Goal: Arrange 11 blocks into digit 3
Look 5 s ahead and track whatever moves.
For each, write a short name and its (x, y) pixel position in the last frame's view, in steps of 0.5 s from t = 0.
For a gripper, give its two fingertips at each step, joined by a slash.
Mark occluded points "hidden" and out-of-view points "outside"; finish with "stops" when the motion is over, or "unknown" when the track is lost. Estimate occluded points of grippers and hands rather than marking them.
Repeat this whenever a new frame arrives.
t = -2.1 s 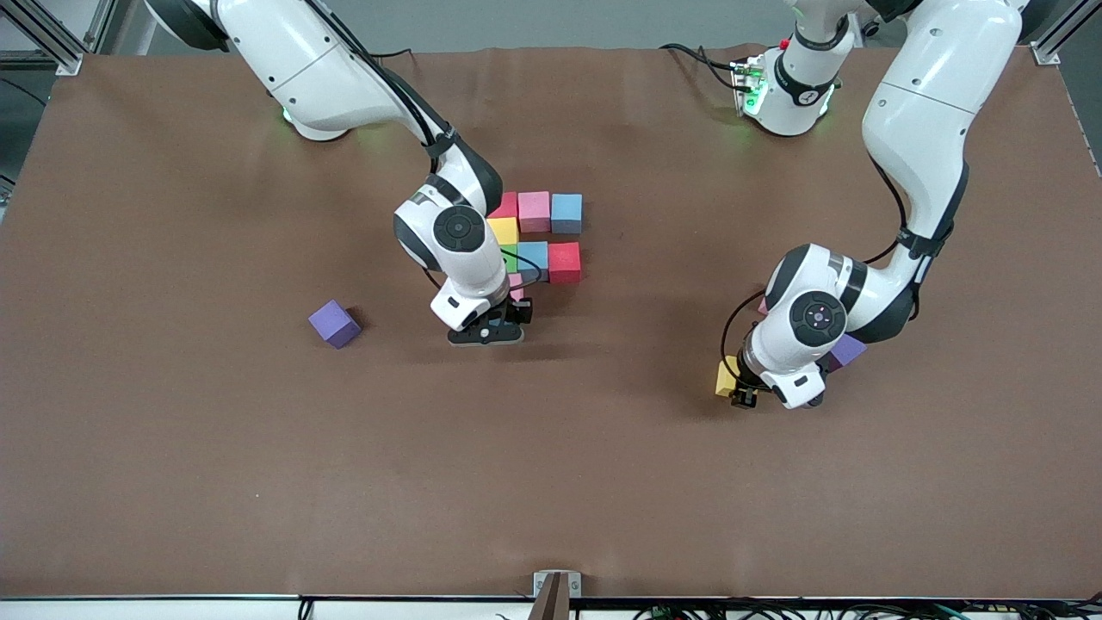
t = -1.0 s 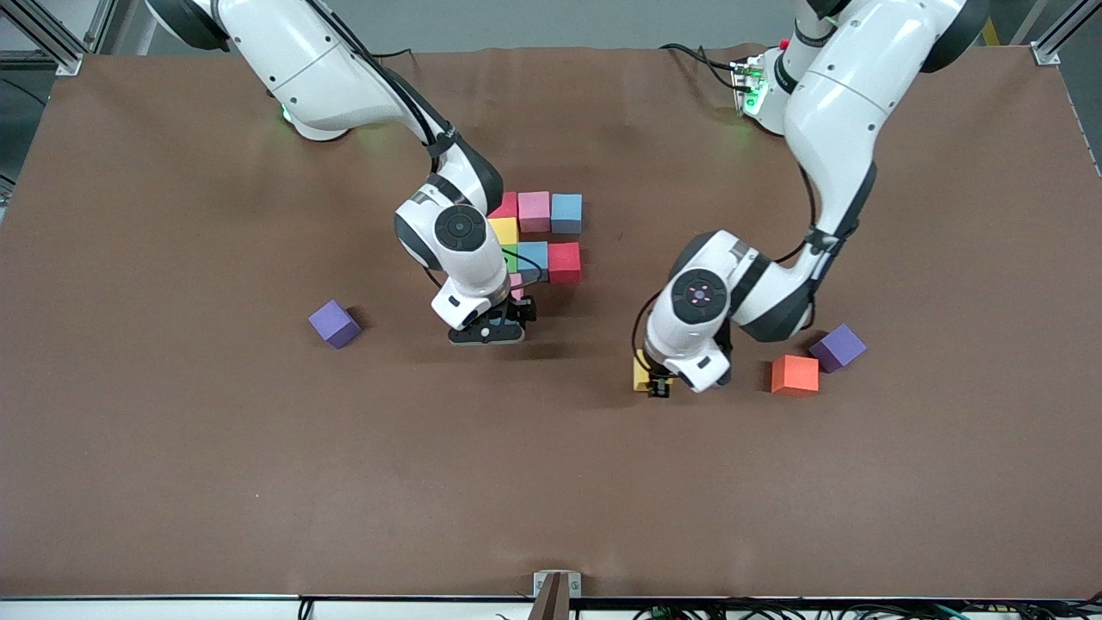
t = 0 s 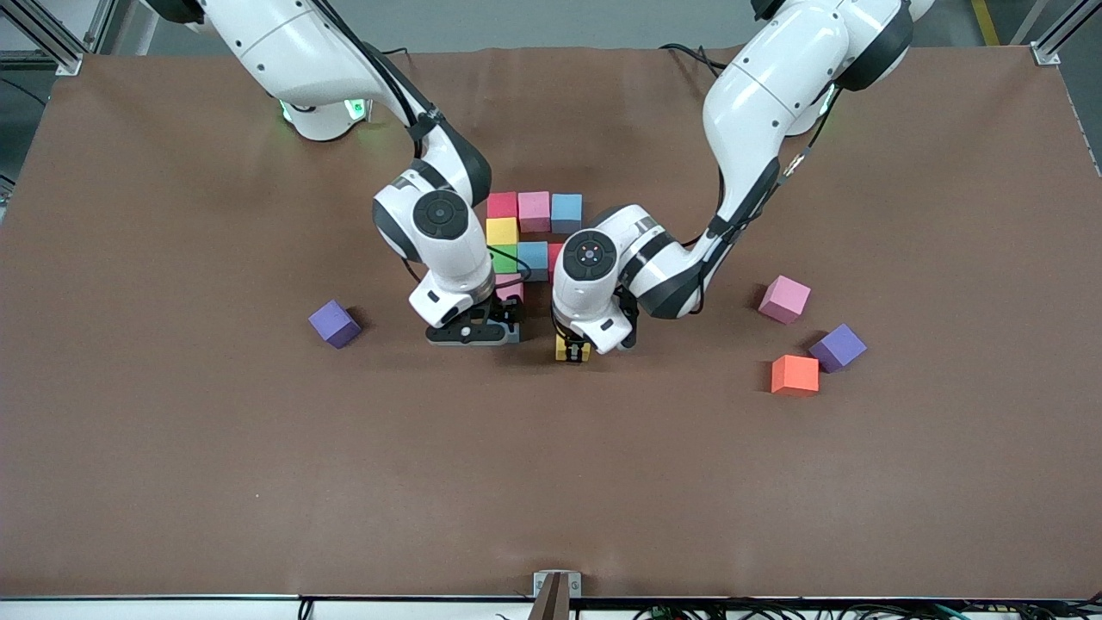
yellow block: (572, 343) (550, 332) (535, 324) stops
robot's left gripper: (571, 355)/(573, 327) (549, 347)/(550, 320) (533, 336)/(535, 309) (534, 336)/(535, 309) (534, 351)/(535, 309) (537, 332)/(543, 289) (615, 339)/(628, 296) (718, 358)/(728, 313) (786, 380)/(792, 334) (805, 387)/(810, 342) (797, 396)/(801, 351)
robot's right gripper: (462, 330)/(509, 329) (400, 338)/(449, 345) (346, 338)/(394, 351) (311, 338)/(360, 355) (286, 340)/(336, 355) (211, 328)/(267, 335) (110, 280)/(174, 279) (52, 267)/(124, 264) (21, 270)/(97, 268) (31, 263)/(107, 261) (31, 261)/(106, 259)

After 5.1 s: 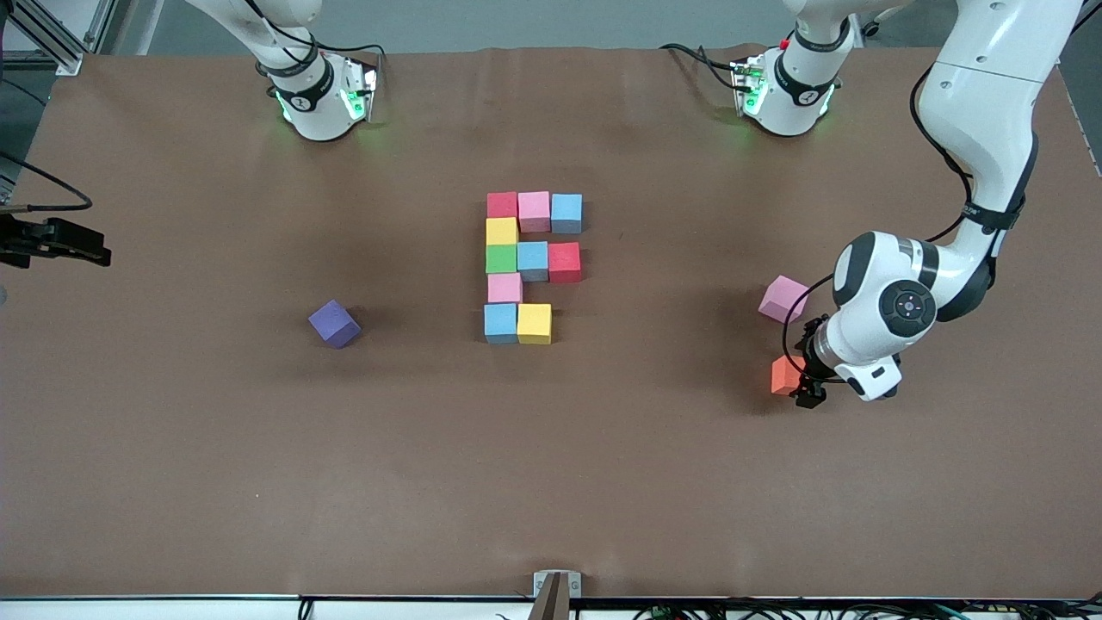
orange block: (794, 375) (792, 376) (765, 377) (697, 369) (621, 355) (589, 346) (575, 339) (566, 332) stops
robot's left gripper: (797, 396)/(801, 351) (793, 393)/(796, 356) (769, 392)/(771, 364) (689, 382)/(687, 354) (615, 367)/(613, 339) (585, 358)/(584, 331) (568, 349)/(569, 323) (563, 345)/(563, 319) (562, 343)/(561, 318) (564, 350)/(564, 308) (565, 337)/(568, 294)
robot's right gripper: (31, 261)/(106, 259) (31, 261)/(106, 259) (29, 261)/(105, 259) (32, 261)/(107, 259) (35, 262)/(110, 259) (45, 250)/(117, 246) (44, 245)/(117, 240) (50, 240)/(125, 237) (52, 231)/(125, 228) (51, 214)/(125, 212) (54, 214)/(126, 212)

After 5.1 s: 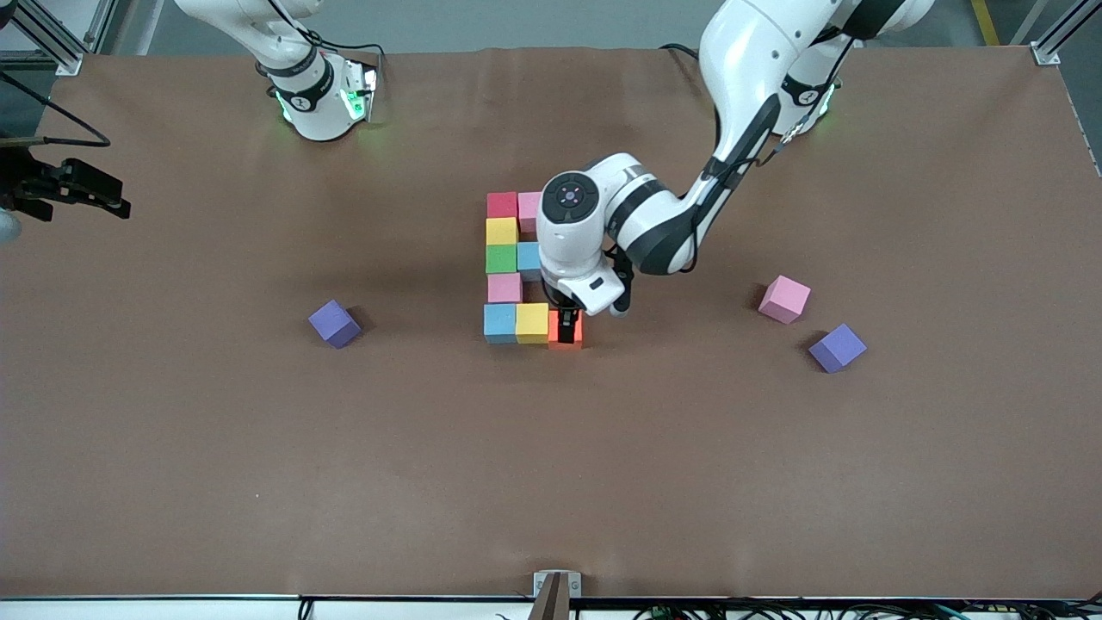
robot's left gripper: (569, 336)/(573, 293) (642, 364)/(667, 322) (726, 375)/(772, 349) (852, 338)/(911, 328) (955, 276)/(1022, 270) (982, 254)/(1057, 250) (986, 245)/(1062, 241) (983, 245)/(1059, 241) (987, 241)/(1063, 238) (995, 233)/(1073, 228) (996, 221)/(1074, 216)
robot's right gripper: (54, 214)/(126, 212) (47, 208)/(120, 206) (46, 208)/(119, 205) (38, 196)/(113, 194) (37, 190)/(112, 187) (39, 190)/(114, 187) (40, 190)/(114, 187) (40, 190)/(114, 187) (40, 191)/(115, 187) (41, 191)/(115, 188) (50, 185)/(122, 180)

